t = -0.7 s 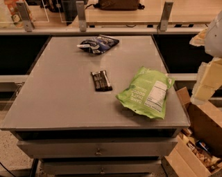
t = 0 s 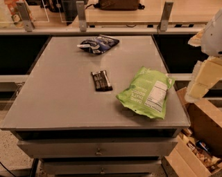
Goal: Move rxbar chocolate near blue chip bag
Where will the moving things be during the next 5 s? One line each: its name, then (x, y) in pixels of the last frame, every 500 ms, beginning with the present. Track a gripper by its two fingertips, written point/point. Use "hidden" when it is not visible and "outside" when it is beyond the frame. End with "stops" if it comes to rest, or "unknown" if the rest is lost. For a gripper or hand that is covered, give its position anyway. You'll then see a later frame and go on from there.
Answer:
robot gripper with tan fingers: (189, 100)/(189, 43) (158, 98)/(162, 49) (128, 95)/(135, 55) (105, 94)/(115, 59) (96, 94)/(107, 60) (87, 93)/(99, 61) (85, 95)/(97, 64) (88, 96)/(100, 68) (89, 95)/(102, 68) (91, 91)/(102, 70) (96, 84)/(101, 76)

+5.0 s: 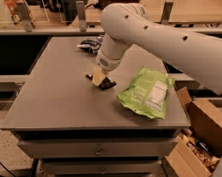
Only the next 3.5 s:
black rxbar chocolate bar: (101, 81) (105, 73) (109, 65) (113, 55) (116, 46) (115, 44) (116, 45) (117, 47)
robot gripper with tan fingers: (96, 84)/(101, 76) (100, 75)/(105, 68) (104, 67)/(109, 60) (108, 57)/(113, 51) (110, 48)/(115, 42) (110, 45)/(114, 40) (109, 45)/(115, 39) (107, 47)/(117, 39)

